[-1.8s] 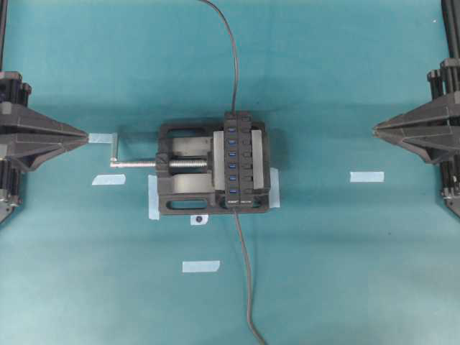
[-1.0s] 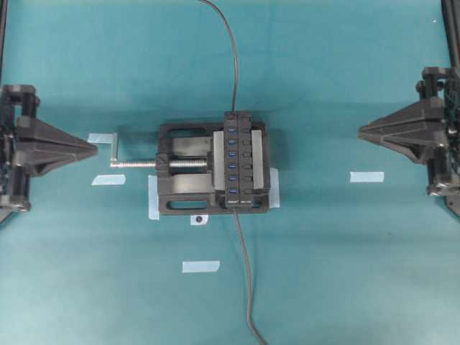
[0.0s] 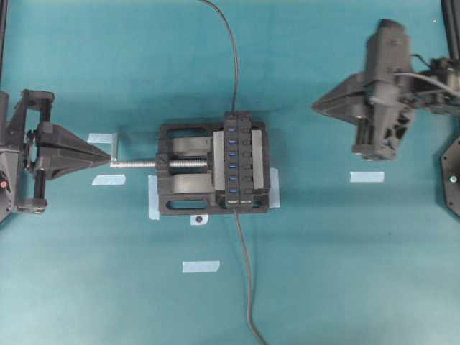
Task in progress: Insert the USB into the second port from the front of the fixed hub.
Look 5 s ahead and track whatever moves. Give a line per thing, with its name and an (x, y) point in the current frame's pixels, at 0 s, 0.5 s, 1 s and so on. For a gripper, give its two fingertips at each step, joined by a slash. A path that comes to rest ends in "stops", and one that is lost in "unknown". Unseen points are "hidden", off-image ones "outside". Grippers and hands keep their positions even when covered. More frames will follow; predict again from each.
right gripper: (311, 106)/(311, 109) (287, 106)/(287, 110) (262, 107)/(262, 111) (246, 108)/(246, 112) (242, 109)/(242, 113) (238, 105)/(238, 126) (234, 104)/(234, 134) (231, 102)/(231, 133) (229, 100)/(229, 131) (229, 107)/(228, 126) (228, 114)/(228, 121)

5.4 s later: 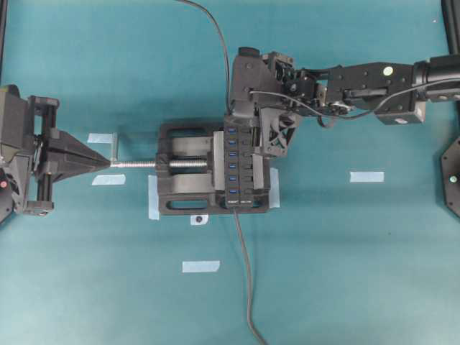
black USB plug with cable: (231, 116) (231, 106) (231, 105) (229, 122) (227, 147) (228, 153) (231, 168) (231, 171) (231, 174) stops
right gripper: (228, 114)/(228, 121) (227, 104)/(227, 111) (226, 103)/(226, 110) (225, 121)/(225, 127) (223, 145)/(223, 151) (224, 152)/(224, 158) (226, 165)/(226, 172) (227, 169)/(227, 175) (227, 172)/(227, 178) stops

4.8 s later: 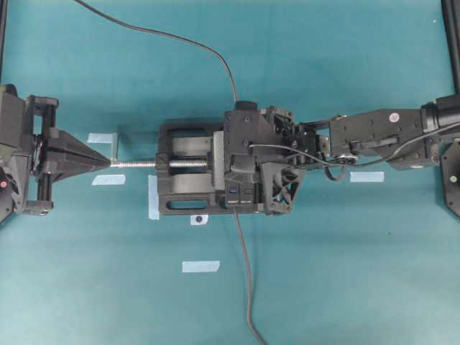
right gripper: (226, 173)/(226, 179) (229, 173)/(229, 179) (230, 173)/(230, 179) (231, 173)/(231, 179) (230, 173)/(230, 179) (228, 173)/(228, 180) (228, 173)/(228, 180) (227, 173)/(227, 180) (227, 173)/(227, 180) (227, 171)/(227, 183) (228, 162)/(228, 193)

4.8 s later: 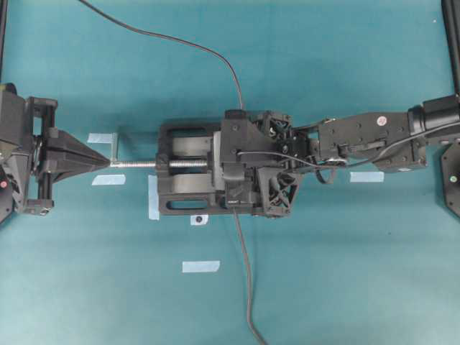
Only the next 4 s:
right gripper: (228, 162)/(228, 193) (228, 162)/(228, 193) (231, 160)/(230, 191) (248, 151)/(248, 186) (261, 146)/(261, 182) (271, 144)/(270, 181) stops

